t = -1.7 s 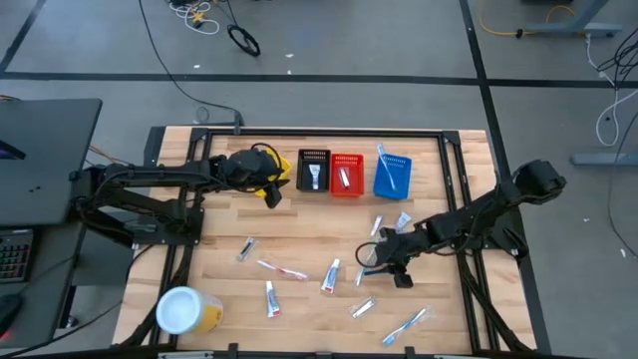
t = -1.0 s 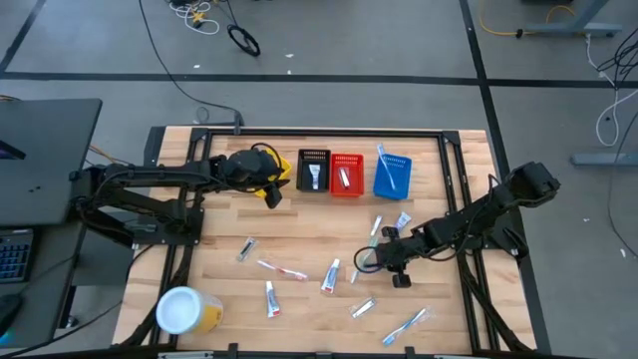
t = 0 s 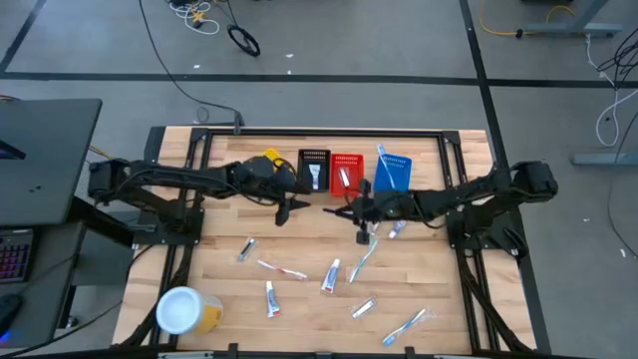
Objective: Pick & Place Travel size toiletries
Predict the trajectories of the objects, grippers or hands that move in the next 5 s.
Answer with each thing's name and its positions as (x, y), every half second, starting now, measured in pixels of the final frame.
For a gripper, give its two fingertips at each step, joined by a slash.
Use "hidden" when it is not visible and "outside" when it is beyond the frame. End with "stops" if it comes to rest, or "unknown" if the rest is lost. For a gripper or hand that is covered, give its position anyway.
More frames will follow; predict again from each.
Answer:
dark blue razor: (334, 211) (329, 209) (325, 206) (324, 204) (324, 203) (324, 201) (323, 193) (271, 166) (266, 169) (268, 174) (267, 175)
robot's left gripper: (310, 193)/(311, 204) (322, 198)/(322, 208) (324, 199)/(324, 207) (324, 202)/(324, 204) (324, 201)/(324, 203) (324, 200)/(324, 203) (312, 189)/(312, 192) (266, 164)/(268, 166) (265, 166)/(267, 167) (264, 170)/(268, 172) (269, 173)/(274, 179)
robot's right gripper: (336, 215)/(336, 212) (332, 211)/(332, 209) (330, 209)/(330, 207) (329, 208)/(329, 205) (329, 205)/(329, 203) (329, 207)/(330, 200) (331, 197)/(333, 190) (331, 204)/(333, 196) (331, 207)/(332, 199) stops

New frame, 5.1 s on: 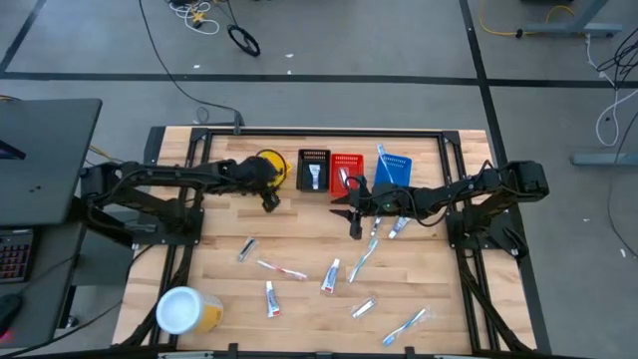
small toothpaste tube: (271, 299) (271, 299) (272, 299) (279, 299) (287, 288) (301, 247) (313, 176) (315, 166) (314, 168) (306, 171) (305, 171)
wrapped red toothbrush: (282, 270) (282, 270) (282, 270) (282, 270) (283, 269) (290, 260) stops
robot's left gripper: (276, 181)/(280, 188) (278, 256)/(273, 264) (275, 283)/(266, 292) (275, 286)/(269, 293) (278, 283)/(275, 287) (294, 241)/(292, 246) (302, 178)/(303, 182) (307, 174)/(309, 176) (305, 173)/(309, 176) (312, 183)/(315, 190) (309, 225)/(307, 234)
robot's right gripper: (330, 211)/(331, 203) (332, 212)/(333, 204) (334, 213)/(336, 206) (335, 214)/(336, 206) (335, 214)/(336, 206) (336, 215)/(338, 207) (336, 214)/(338, 207) (336, 214)/(338, 207) (336, 215)/(338, 207) (336, 215)/(338, 207) (337, 226)/(337, 217)

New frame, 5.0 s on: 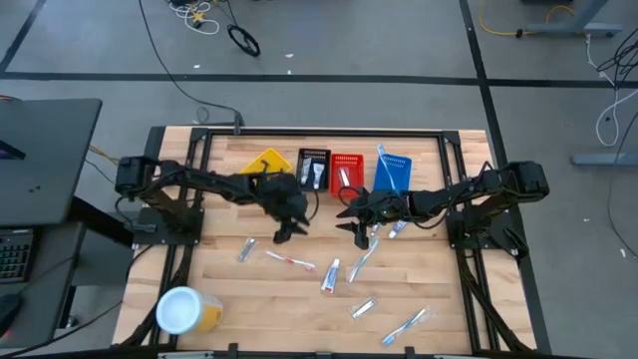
robot's left gripper: (309, 225)/(307, 234) (301, 246)/(299, 255) (289, 242)/(288, 251) (239, 234)/(242, 242) (237, 241)/(242, 249) (242, 244)/(247, 252) (247, 249)/(252, 257) (247, 254)/(252, 261) (249, 253)/(252, 259) (261, 246)/(263, 251) (293, 236)/(294, 241)
robot's right gripper: (337, 226)/(337, 217) (355, 230)/(357, 221) (351, 250)/(349, 241) (350, 248)/(350, 238) (350, 248)/(350, 238) (350, 248)/(350, 238) (350, 246)/(349, 236) (350, 246)/(349, 236) (349, 246)/(349, 236) (346, 245)/(345, 235) (332, 252)/(330, 241)

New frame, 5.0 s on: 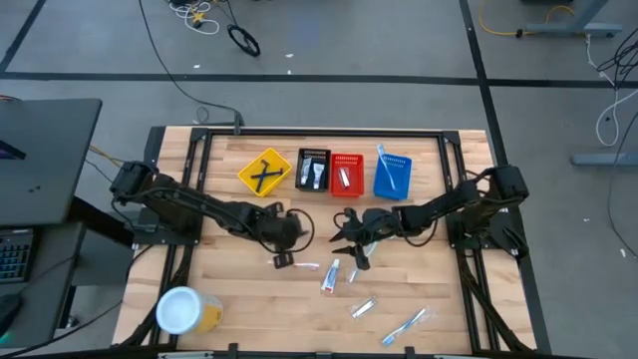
wrapped silver nail clipper: hidden hidden (325, 230) (327, 230) (327, 230) (332, 219) (346, 176) stops
robot's left gripper: (293, 236)/(294, 241) (312, 235)/(312, 240) (318, 231)/(318, 236) (318, 231)/(318, 236) (318, 230)/(318, 237) (317, 221)/(319, 232) stops
robot's right gripper: (332, 252)/(330, 241) (321, 241)/(320, 230) (320, 241)/(318, 229) (319, 238)/(318, 232) (319, 237)/(319, 233) (325, 219)/(326, 215) (345, 169)/(348, 167) (343, 163)/(348, 158) (332, 184)/(336, 176) (360, 254)/(358, 246) (362, 269)/(359, 261)

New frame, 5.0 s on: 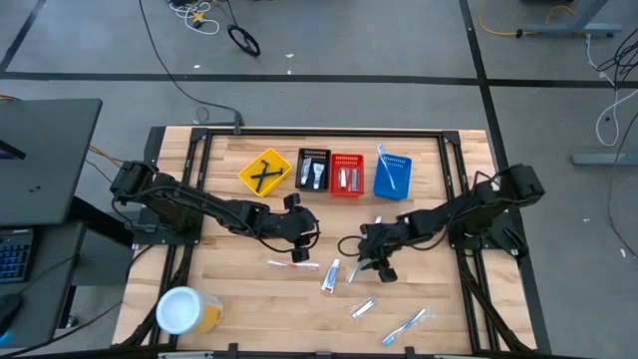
wrapped teal toothbrush: (362, 260) (356, 258) (359, 239) (386, 174) (391, 168) stops
robot's right gripper: (362, 269)/(359, 261) (358, 261)/(356, 255) (351, 246)/(351, 242) (384, 163)/(387, 161) (388, 159)/(391, 157) (385, 163)/(390, 160) (368, 163)/(374, 159) (352, 191)/(353, 184) (354, 229)/(352, 222) (362, 246)/(360, 239) (362, 255)/(360, 248)

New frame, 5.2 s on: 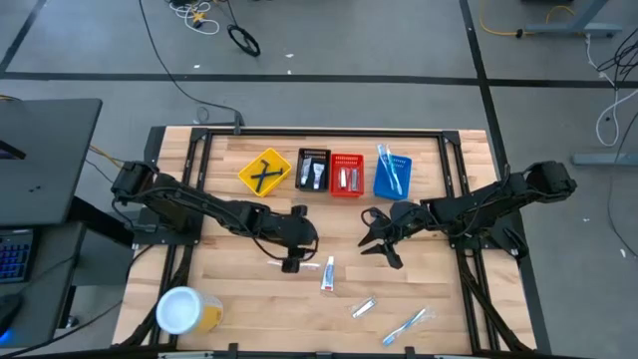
small toothpaste tube: (328, 274) (328, 274) (328, 274) (328, 274) (329, 272) (330, 267) hidden hidden (312, 167) (315, 174) (315, 174)
robot's left gripper: (318, 239)/(317, 249) (328, 245)/(329, 256) (330, 252)/(334, 261) (327, 257)/(332, 266) (330, 261)/(334, 270) (330, 259)/(332, 264) (323, 230)/(326, 234) (314, 167)/(318, 171) (312, 158)/(316, 162) (310, 158)/(317, 165) (312, 160)/(319, 168)
robot's right gripper: (361, 253)/(359, 245) (356, 246)/(355, 239) (351, 239)/(350, 232) (351, 242)/(351, 235) (350, 242)/(349, 234) (350, 242)/(349, 234) (352, 243)/(351, 235) (352, 243)/(351, 235) (352, 243)/(351, 235) (356, 245)/(355, 236) (372, 232)/(370, 222)

